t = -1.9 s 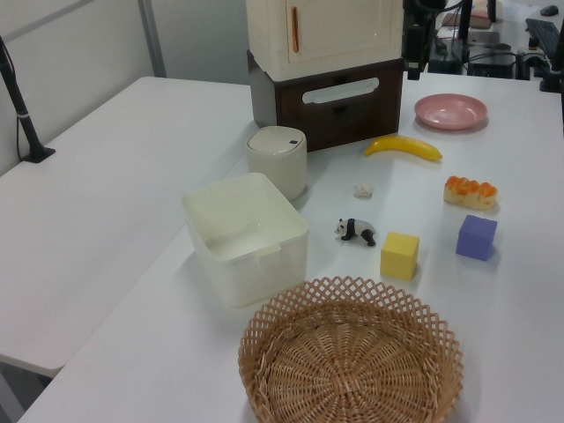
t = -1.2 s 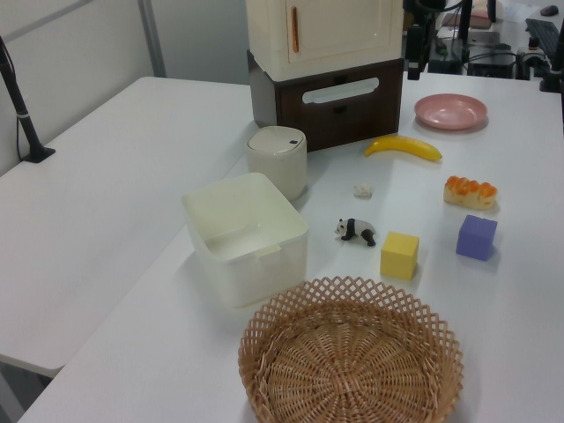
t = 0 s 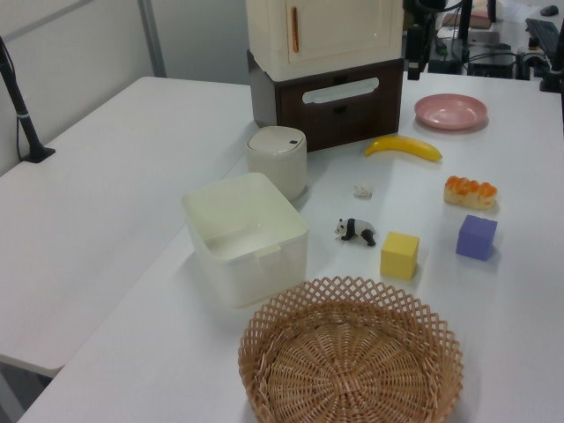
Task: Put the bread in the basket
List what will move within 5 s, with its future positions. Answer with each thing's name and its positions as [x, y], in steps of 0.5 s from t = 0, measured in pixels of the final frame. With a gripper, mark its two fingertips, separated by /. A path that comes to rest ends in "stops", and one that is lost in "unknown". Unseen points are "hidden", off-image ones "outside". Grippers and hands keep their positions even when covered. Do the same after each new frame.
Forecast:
gripper: [422, 65]/[413, 82] [422, 68]/[412, 85] [421, 69]/[412, 87] [421, 68]/[411, 86] [422, 66]/[412, 84] [422, 65]/[412, 83] [432, 53]/[421, 71] [484, 46]/[476, 63] [518, 42]/[513, 61] [522, 41]/[517, 59] [526, 27]/[519, 42]

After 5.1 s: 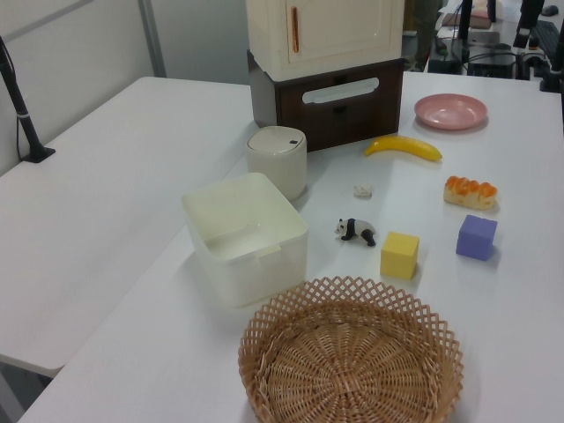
orange-topped bread loaf: [470, 193] [470, 193] [470, 193] [470, 193] [470, 193] [470, 193] [470, 193] [470, 194] [471, 194] [471, 192] [470, 178]
gripper: [525, 30]/[521, 45] [515, 66]/[514, 82] [486, 109]/[483, 126] [476, 135]/[473, 153] [471, 152]/[467, 171] [471, 163]/[467, 183] [463, 179]/[458, 200] [462, 184]/[459, 205] [463, 191]/[461, 204] [463, 190]/[461, 203] [462, 179]/[460, 191]

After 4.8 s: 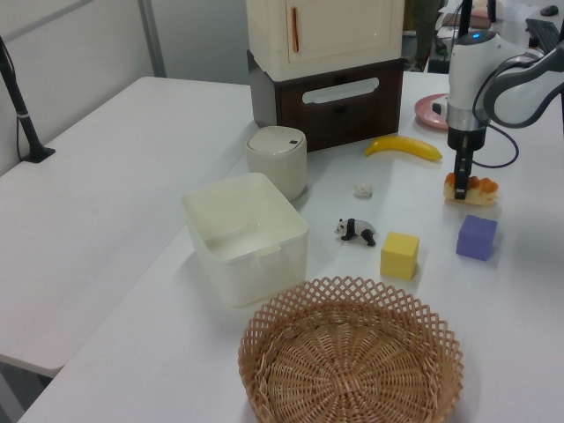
orange-topped bread loaf: [471, 189] [470, 160] [467, 104] [476, 87] [477, 75] [462, 93] [438, 131] [469, 179] [492, 213] [462, 239] [422, 282]
gripper: [462, 186]/[460, 199] [461, 162]/[459, 174] [458, 104]/[456, 117] [466, 85]/[464, 97] [469, 73]/[466, 86] [452, 90]/[453, 104] [419, 131]/[425, 147] [438, 175]/[454, 193] [476, 218]/[503, 237] [443, 230]/[468, 250] [399, 284]/[420, 307]

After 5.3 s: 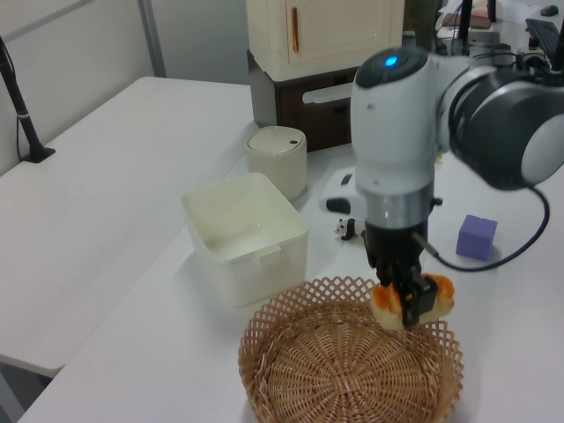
orange-topped bread loaf: [412, 301] [408, 329] [384, 345] [371, 368] stops
gripper: [391, 300]/[410, 324] [389, 329]/[408, 353] [367, 340]/[382, 368] [361, 340]/[381, 383] [361, 340]/[381, 386] [365, 265]/[385, 307] [402, 148]/[424, 181] [440, 104]/[458, 130] [451, 75]/[453, 99] [444, 67]/[436, 88] [429, 64]/[417, 82]

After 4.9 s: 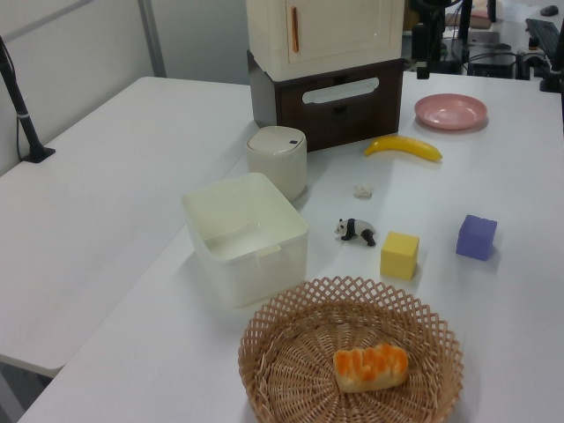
gripper: [434, 63]/[423, 81] [423, 70]/[411, 87] [423, 68]/[413, 86] [422, 70]/[414, 88] [426, 68]/[419, 85] stops

